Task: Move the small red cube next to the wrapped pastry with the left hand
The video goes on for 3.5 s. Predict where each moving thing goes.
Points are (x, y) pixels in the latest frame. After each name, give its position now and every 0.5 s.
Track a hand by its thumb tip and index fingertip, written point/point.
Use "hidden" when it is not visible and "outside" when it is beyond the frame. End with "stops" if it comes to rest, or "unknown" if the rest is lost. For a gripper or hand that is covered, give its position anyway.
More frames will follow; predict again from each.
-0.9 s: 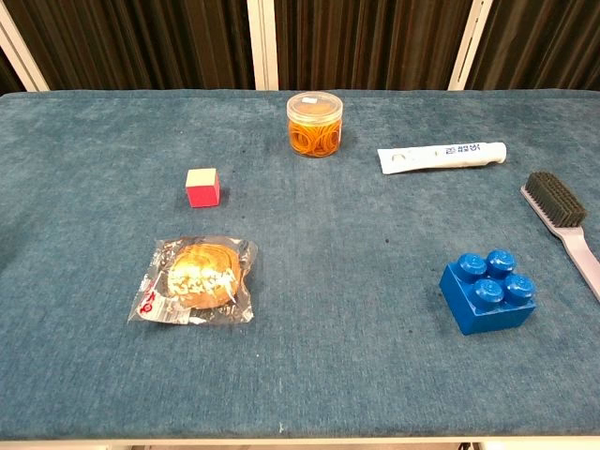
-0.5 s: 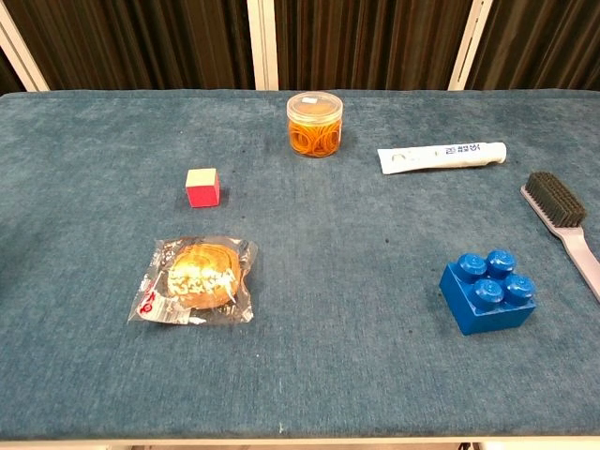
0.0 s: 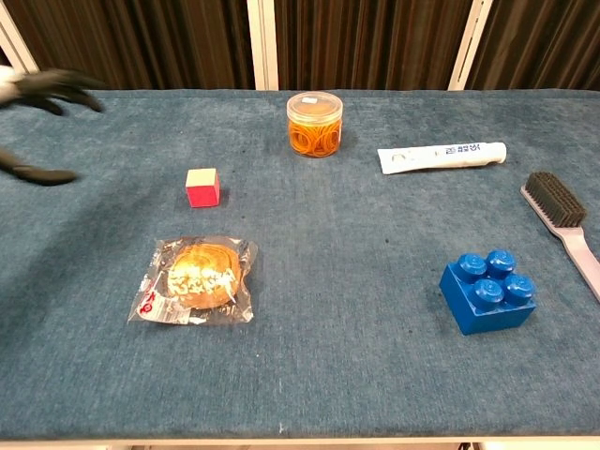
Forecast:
small red cube: (202, 188) (202, 188) (203, 186) (206, 176) (127, 203) (98, 261) (99, 283) (99, 283)
left robot hand: (77, 176)/(105, 86) (177, 189)/(196, 128) (205, 193)/(218, 159) (213, 179)/(222, 159) (136, 209)/(149, 185) (106, 271)/(125, 242) (86, 300)/(129, 225) (3, 254)/(46, 140)

